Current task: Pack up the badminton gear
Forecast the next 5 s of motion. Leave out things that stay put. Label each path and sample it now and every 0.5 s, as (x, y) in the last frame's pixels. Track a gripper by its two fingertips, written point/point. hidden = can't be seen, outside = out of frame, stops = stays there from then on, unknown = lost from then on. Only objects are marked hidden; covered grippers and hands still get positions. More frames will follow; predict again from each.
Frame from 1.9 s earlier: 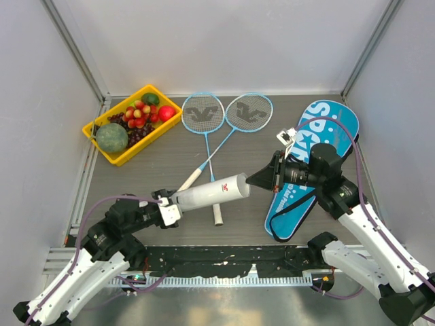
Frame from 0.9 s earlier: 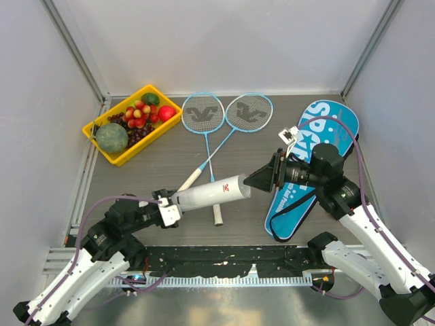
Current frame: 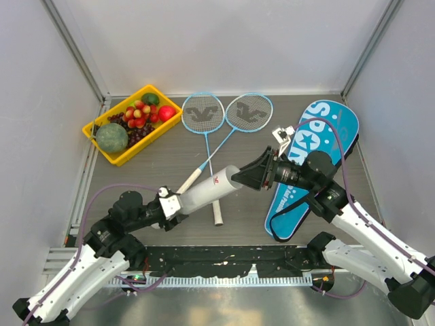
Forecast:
white shuttlecock tube: (198, 196) (191, 176) (176, 151) (164, 163) (156, 176) (153, 174) (155, 175) (162, 180) (157, 177) stops
blue racket bag: (313, 162) (313, 162) (313, 162) (313, 162) (313, 162) (313, 162) (313, 161) (311, 156) (307, 150) (304, 148) (304, 148)
robot's left gripper: (182, 197)/(189, 214) (179, 187)/(188, 203) (152, 161)/(168, 173) (139, 170)/(153, 179) (143, 179)/(159, 189) (140, 158)/(164, 168) (141, 170)/(167, 176) (145, 172)/(169, 179) (158, 177)/(177, 183) (162, 176)/(181, 184) (171, 185)/(187, 193)
robot's right gripper: (231, 177)/(233, 173) (232, 166)/(238, 161) (254, 157)/(267, 153) (258, 164)/(273, 163) (264, 166)/(281, 169) (277, 170)/(296, 181) (298, 191)/(313, 208) (298, 199)/(300, 202) (288, 191)/(288, 191) (274, 182)/(285, 189) (272, 168)/(288, 173)

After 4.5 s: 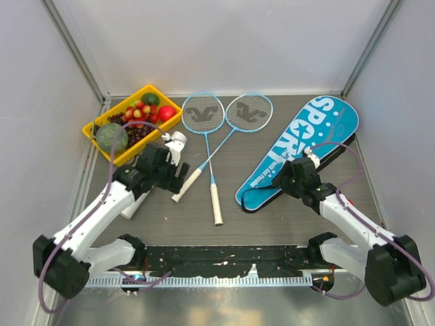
blue badminton racket: (222, 145) (222, 145) (222, 145) (224, 147) (228, 134) (241, 141) (254, 136) (295, 121) (348, 120) (360, 119) (355, 119)
robot's left gripper: (164, 176)/(182, 185) (172, 185)/(187, 193) (182, 187)/(193, 194) (188, 192)/(191, 194) (194, 186)/(197, 187) (206, 191)/(210, 192) (216, 189)/(222, 191) (218, 179)/(230, 189) (239, 191)/(248, 203) (256, 198)/(263, 209) (257, 205)/(257, 206)
robot's right gripper: (273, 181)/(286, 188) (273, 168)/(288, 172) (273, 170)/(289, 173) (270, 172)/(284, 176) (257, 172)/(269, 183) (234, 153)/(242, 163) (231, 160)/(232, 162) (266, 154)/(268, 156) (297, 168)/(300, 168) (299, 175)/(302, 175) (299, 176)/(302, 176)

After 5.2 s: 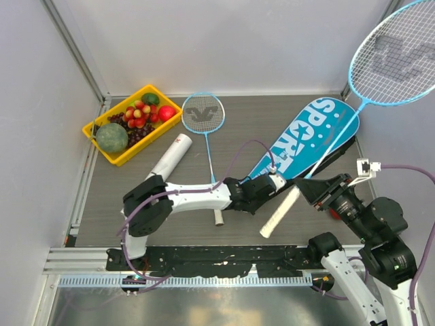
blue badminton racket: (354, 119) (311, 156) (314, 176) (323, 173) (335, 166) (344, 162) (335, 164) (302, 178) (289, 189) (286, 202) (290, 214)
blue racket bag: (303, 149) (302, 143) (300, 140) (301, 143) (298, 144) (297, 144) (296, 144) (295, 142) (294, 140) (294, 133) (295, 129)
robot's left gripper: (254, 202)/(254, 202) (242, 180)/(242, 180) (238, 173)/(239, 173) (240, 185)/(244, 188) (255, 177)/(265, 188) (251, 183)/(260, 194) (254, 188)/(255, 188) (254, 171)/(255, 171) (251, 175)/(251, 175) (252, 154)/(252, 154) (251, 146)/(251, 146)
robot's right gripper: (296, 178)/(299, 178) (283, 197)/(286, 199) (285, 208)/(288, 210) (292, 207)/(295, 209) (298, 204)/(301, 206) (303, 202)/(305, 204) (300, 202)/(302, 204) (284, 213)/(287, 214) (277, 222)/(280, 224) (277, 234)/(279, 236) (278, 243)/(280, 246)

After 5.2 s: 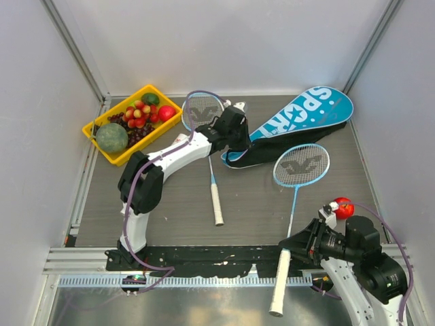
blue badminton racket: (292, 219) (285, 210) (279, 197) (277, 189) (279, 180) (283, 169) (282, 157) (281, 154) (282, 153) (280, 150) (277, 149)
blue racket bag: (295, 128) (292, 130) (289, 133) (285, 138) (283, 140) (281, 143) (281, 145) (279, 148) (282, 148) (280, 145) (277, 145)
robot's left gripper: (251, 145)/(251, 145) (250, 148)/(250, 148) (252, 159)/(252, 159) (251, 166)/(251, 166) (248, 173)/(248, 173) (245, 178)/(246, 178) (245, 182)/(245, 182) (243, 185)/(243, 185) (249, 185)/(249, 185) (256, 190)/(256, 190) (250, 188)/(251, 188)
robot's right gripper: (280, 244)/(281, 248) (273, 227)/(274, 232) (264, 214)/(265, 218) (259, 204)/(259, 208) (258, 197)/(260, 200) (261, 183)/(262, 187) (262, 170)/(263, 174) (261, 166)/(262, 170) (259, 163)/(259, 167) (261, 156)/(266, 166) (275, 169)/(283, 176)

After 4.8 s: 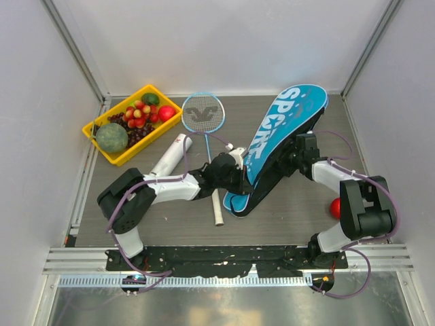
blue badminton racket: (208, 156) (207, 156) (207, 156) (207, 156) (210, 155) (217, 154) (225, 163) (225, 165) (226, 162) (239, 159) (282, 168)
robot's left gripper: (253, 189)/(253, 189) (242, 185)/(250, 187) (211, 172)/(224, 173) (205, 187)/(216, 188) (210, 187)/(214, 187) (207, 178)/(212, 178) (214, 189)/(219, 189) (213, 191)/(218, 192) (214, 192)/(218, 192) (203, 183)/(219, 189) (212, 179)/(226, 190)
robot's right gripper: (267, 159)/(275, 168) (283, 167)/(293, 175) (287, 164)/(298, 171) (289, 165)/(300, 170) (281, 170)/(292, 176) (270, 167)/(279, 175) (257, 159)/(265, 169) (227, 157)/(232, 165) (222, 157)/(222, 157) (234, 153)/(235, 154) (273, 173)/(274, 174)

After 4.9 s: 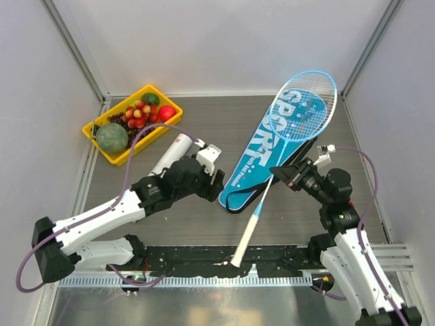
blue badminton racket: (280, 165) (297, 189) (300, 196) (294, 201) (287, 210) (280, 221) (274, 225) (269, 220) (266, 210) (265, 199) (268, 186)
blue racket bag: (277, 145) (277, 145) (276, 145) (276, 143) (278, 141) (277, 140) (277, 139) (277, 139) (275, 141) (272, 145) (267, 148)
robot's left gripper: (209, 177)/(223, 187) (237, 194)/(248, 208) (243, 194)/(252, 204) (243, 193)/(243, 193) (243, 181)/(243, 181) (244, 181)/(244, 181) (244, 179)/(244, 179) (245, 179)/(246, 179) (246, 182)/(246, 182) (242, 189)/(242, 189) (235, 196)/(235, 196)
robot's right gripper: (271, 169)/(271, 170) (291, 194)/(292, 195) (292, 200)/(293, 201) (287, 204)/(288, 205) (283, 210)/(284, 211) (276, 220)/(277, 221) (271, 220)/(272, 221) (267, 211)/(268, 212) (264, 199)/(264, 200) (263, 193)/(264, 194) (268, 177)/(268, 178)

